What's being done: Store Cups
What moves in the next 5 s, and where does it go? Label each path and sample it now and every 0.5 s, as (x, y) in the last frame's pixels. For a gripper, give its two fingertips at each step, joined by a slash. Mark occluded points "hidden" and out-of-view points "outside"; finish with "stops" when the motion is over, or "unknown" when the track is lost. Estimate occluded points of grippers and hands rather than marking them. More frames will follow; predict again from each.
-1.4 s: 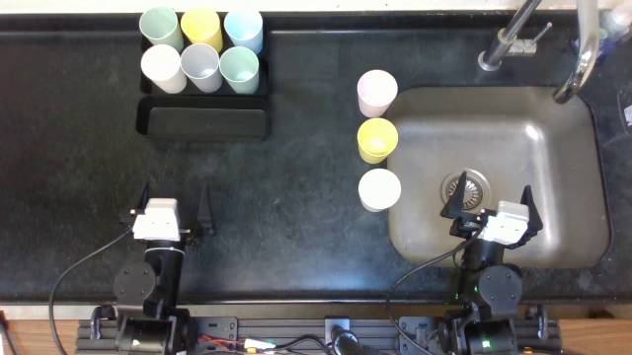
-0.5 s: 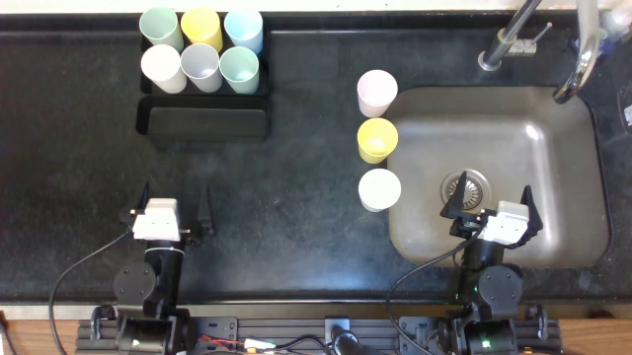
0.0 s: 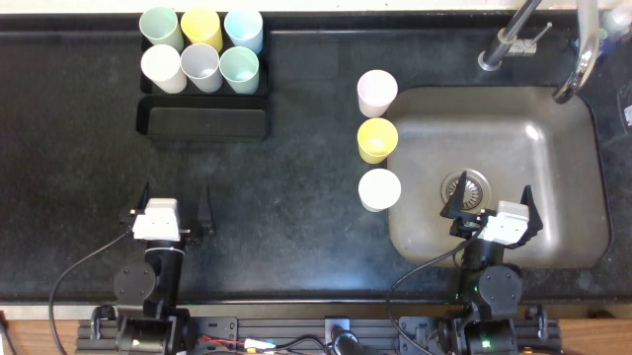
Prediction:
pink cup: (377, 93) (377, 93) (377, 93) (377, 93) (377, 93) (377, 93) (374, 90) (320, 66) (213, 66) (161, 117) (162, 101)
left gripper: (148, 181)/(205, 183) (203, 132)/(255, 130) (257, 84)/(306, 77) (303, 48)/(347, 39) (315, 65)/(356, 59) (326, 82)/(365, 79) (340, 92)/(365, 90) (297, 74)/(306, 70) (191, 80)/(200, 72) (147, 126)/(156, 116) (148, 106)/(156, 97)

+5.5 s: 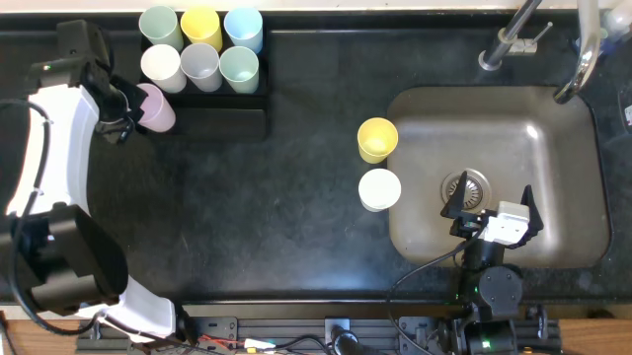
yellow cup: (377, 140) (377, 140) (377, 140) (377, 140) (377, 140) (377, 140) (377, 140) (377, 140) (367, 140) (313, 95) (189, 87)
left gripper: (139, 110)/(147, 101) (141, 110)/(149, 100) (148, 111)/(157, 101) (220, 122)/(243, 115) (292, 132)/(329, 130) (329, 149)/(374, 143) (335, 159)/(380, 149) (335, 158)/(376, 147) (350, 149)/(359, 145) (292, 106)/(303, 102) (176, 97)/(185, 88)

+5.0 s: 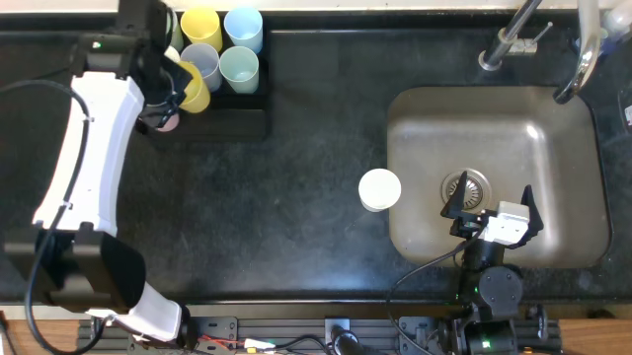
yellow cup: (189, 87) (192, 92) (196, 100) (197, 106) stops
left gripper: (176, 97)/(185, 88) (179, 98)/(188, 89) (184, 103)/(193, 94) (187, 109)/(196, 101) (163, 133)/(203, 105) (160, 149)/(205, 130) (156, 165)/(207, 155) (153, 181)/(208, 180) stops

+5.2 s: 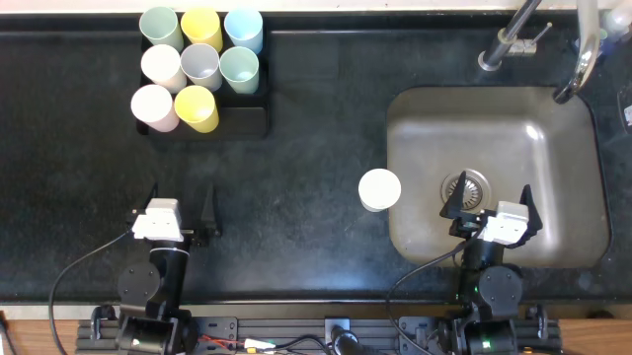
white cup: (379, 189) (379, 189) (379, 189) (379, 189) (382, 186) (371, 182) (311, 112) (248, 107) (245, 108) (244, 111) (246, 114)
right gripper: (464, 172)/(527, 184) (437, 187)/(509, 195) (405, 192)/(461, 177) (397, 191)/(441, 171) (398, 183)/(412, 176) (386, 179)/(394, 175) (325, 120)/(334, 114) (260, 114)/(269, 108) (256, 115)/(265, 109) (256, 117)/(265, 111) (258, 120)/(266, 114)

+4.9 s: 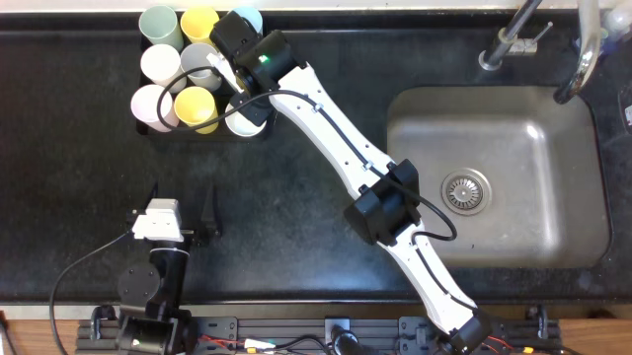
right gripper: (258, 120)/(267, 114) (257, 118)/(266, 112) (260, 117)/(269, 111) (251, 121)/(278, 103) (275, 105)/(314, 82) (348, 111)/(402, 102) (441, 141)/(513, 153) (440, 166)/(505, 173) (439, 185)/(500, 188) (442, 179)/(504, 182) (444, 174)/(508, 177)

